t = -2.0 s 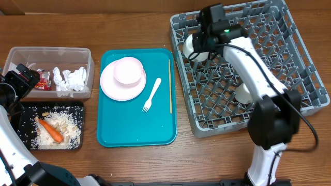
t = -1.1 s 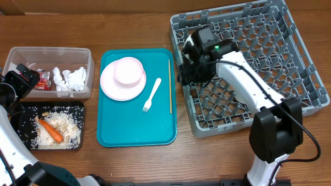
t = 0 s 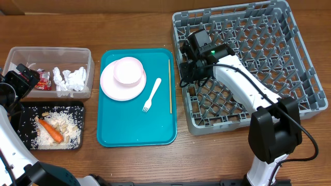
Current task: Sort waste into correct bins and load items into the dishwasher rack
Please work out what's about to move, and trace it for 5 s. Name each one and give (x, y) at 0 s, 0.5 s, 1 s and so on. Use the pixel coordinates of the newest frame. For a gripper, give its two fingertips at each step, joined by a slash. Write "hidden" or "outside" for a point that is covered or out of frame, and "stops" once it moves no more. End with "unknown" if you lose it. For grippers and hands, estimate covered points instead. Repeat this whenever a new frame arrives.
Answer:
robot's right gripper: (182, 76)/(186, 75) (182, 74)/(185, 73) (180, 74)/(185, 73) (180, 62)/(188, 60) (147, 71)/(167, 65) (141, 65)/(152, 62) (138, 65)/(148, 62) (141, 68)/(147, 66) (139, 69)/(144, 68) (141, 68)/(143, 68) (142, 68)/(142, 68)

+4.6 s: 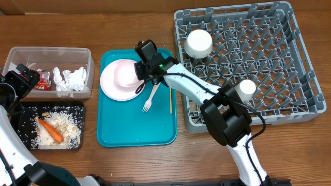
pink bowl: (128, 74) (128, 73) (130, 75) (132, 76) (146, 54) (157, 34) hidden hidden (256, 26) (248, 29) (250, 26)
robot's right gripper: (142, 68)/(143, 68) (142, 68)/(142, 68) (143, 71)/(147, 70) (146, 72)/(146, 72) (145, 58)/(145, 58) (188, 18)/(188, 18) (278, 8)/(278, 8) (275, 16)/(275, 16) (266, 23)/(266, 23) (256, 28)/(256, 28) (256, 20)/(256, 20)

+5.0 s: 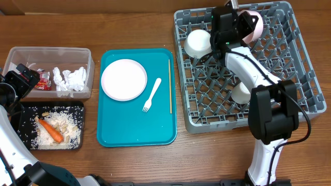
pink bowl: (250, 26) (246, 32) (241, 35) (228, 44) (219, 52) (218, 54) stops
robot's right gripper: (256, 20)/(256, 20) (249, 25)/(250, 25) (240, 30)/(244, 25) (231, 31)/(234, 26) (218, 39)/(224, 31) (226, 27)/(236, 21) (242, 35)/(253, 35) (194, 67)/(201, 67) (148, 82)/(155, 80) (143, 85)/(150, 83) (141, 80)/(148, 78)

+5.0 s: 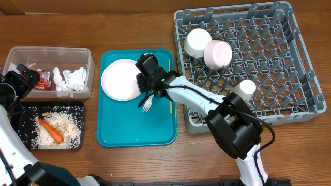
pink plate: (124, 80) (123, 80) (125, 80) (153, 54) (224, 30) (266, 33) (255, 42) (250, 46) stops
robot's right gripper: (141, 80)/(148, 78) (143, 82)/(149, 80) (145, 78)/(145, 78) (170, 41)/(170, 41) (273, 22)/(273, 22) (298, 30)/(298, 30) (281, 31)/(281, 31) (269, 35)/(269, 35) (253, 34)/(269, 27) (246, 24)/(266, 20) (180, 64)/(198, 60)

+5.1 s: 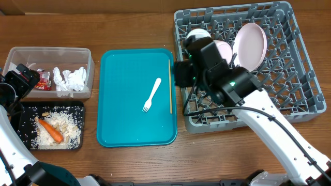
white plastic fork: (152, 95) (152, 95) (152, 95) (152, 95) (152, 95) (152, 95) hidden hidden hidden hidden (210, 81)
robot's right gripper: (172, 71)/(188, 69) (149, 102)/(157, 101) (144, 94)/(149, 94) (148, 95)/(155, 96) (149, 97)/(156, 99) (152, 98)/(156, 99) (156, 98)/(158, 98) (156, 99)/(158, 99) (154, 92)/(155, 92) (175, 81)/(177, 81) (214, 73)/(216, 73)

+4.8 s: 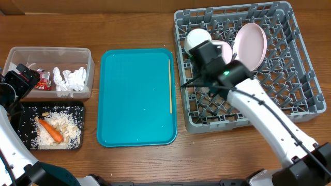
white plastic fork: (208, 79) (214, 86) (209, 86) (204, 87) (201, 87) hidden (201, 87) stops
robot's right gripper: (206, 74)/(208, 74) (215, 82)/(216, 82) (211, 89)/(212, 89) (210, 89)/(213, 89) (206, 91)/(217, 89) (177, 83)/(189, 82) (138, 106)/(158, 97) (146, 95)/(159, 93) (158, 95)/(170, 95) (160, 94)/(173, 94) (161, 94)/(174, 94)

